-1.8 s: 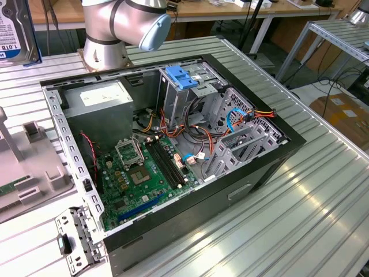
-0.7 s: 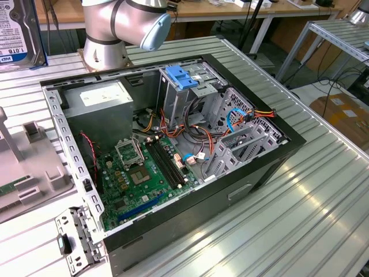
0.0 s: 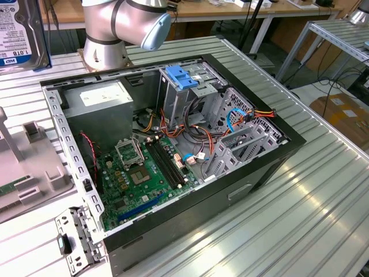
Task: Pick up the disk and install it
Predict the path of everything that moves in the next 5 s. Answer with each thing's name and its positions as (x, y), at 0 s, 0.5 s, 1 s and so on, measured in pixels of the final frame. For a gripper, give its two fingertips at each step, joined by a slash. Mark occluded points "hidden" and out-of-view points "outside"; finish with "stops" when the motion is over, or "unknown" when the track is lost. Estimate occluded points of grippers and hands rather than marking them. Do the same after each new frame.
hard disk in blue caddy: (2, 11) (3, 12) (4, 13) (5, 14) (7, 16) (9, 18) (12, 20) (14, 22) (16, 25) (18, 27) (21, 31)
gripper: outside outside outside outside outside outside outside outside outside/(1, 33) outside/(3, 36) outside/(6, 39)

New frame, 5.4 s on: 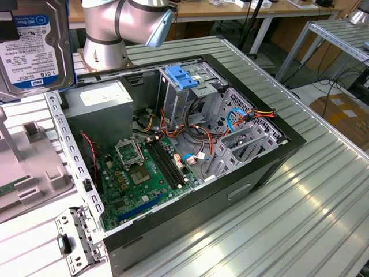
hard disk in blue caddy: (22, 34) (24, 37) (25, 40) (25, 42) (27, 45) (28, 48) (29, 51) (52, 66) (63, 74) (65, 76) (68, 79)
gripper: (1, 29)/(7, 42) (2, 32)/(8, 45) (3, 34)/(9, 47) (3, 36)/(10, 49) (4, 39)/(11, 53) (5, 42)/(12, 55) (6, 44)/(13, 58) (39, 63)/(47, 78) (42, 66)/(51, 81) (45, 68)/(53, 83) (47, 71)/(56, 86)

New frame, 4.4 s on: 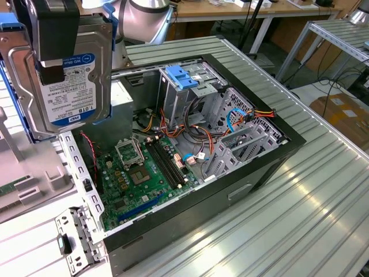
hard disk in blue caddy: (65, 76) (67, 79) (70, 82) (73, 86) (76, 89) (78, 93) (82, 98) (87, 103) (98, 106) (109, 106) (119, 106)
gripper: (44, 68)/(53, 83) (47, 70)/(56, 86) (50, 73)/(59, 89) (53, 77)/(62, 93) (56, 80)/(66, 96) (59, 84)/(69, 100) (63, 88)/(73, 105) (69, 93)/(79, 111) (81, 95)/(92, 112) (94, 95)/(105, 112) (102, 95)/(114, 112)

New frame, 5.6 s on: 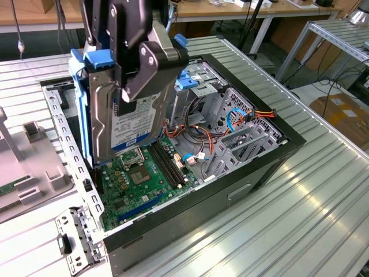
hard disk in blue caddy: (130, 106) (138, 106) (148, 106) (157, 106) (166, 106) (175, 106) (184, 105) (193, 104) (200, 104) (207, 103) (214, 103)
gripper: (115, 95)/(127, 112) (123, 95)/(135, 111) (132, 96)/(144, 112) (143, 96)/(155, 111) (151, 96)/(163, 111) (160, 95)/(173, 110) (169, 95)/(182, 110) (178, 94)/(191, 109) (186, 93)/(199, 108) (194, 93)/(207, 107) (202, 92)/(215, 105)

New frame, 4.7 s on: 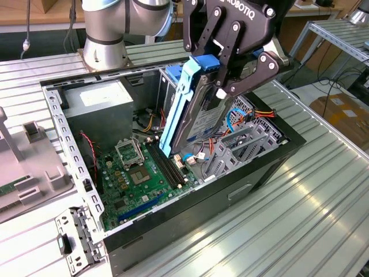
hard disk in blue caddy: (209, 103) (217, 103) (225, 102) (229, 103) (234, 104) (239, 104) (244, 104) (248, 104) (253, 103) (259, 103) (266, 101)
gripper: (198, 92)/(211, 106) (204, 92)/(217, 105) (215, 91)/(228, 104) (223, 92)/(236, 105) (225, 93)/(238, 106) (226, 94)/(238, 107) (231, 94)/(243, 107) (238, 93)/(250, 107) (245, 92)/(258, 105) (253, 91)/(265, 103) (260, 89)/(272, 101)

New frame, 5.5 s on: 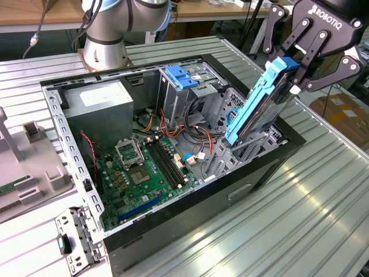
hard disk in blue caddy: (273, 100) (279, 98) (285, 96) (289, 96) (292, 96) (292, 97) (293, 97) (292, 97) stops
gripper: (267, 87)/(279, 99) (274, 86)/(287, 97) (283, 83)/(295, 95) (288, 82)/(300, 93) (289, 84)/(301, 95) (289, 84)/(301, 95) (289, 84)/(301, 95) (288, 85)/(300, 95) (288, 85)/(299, 96) stops

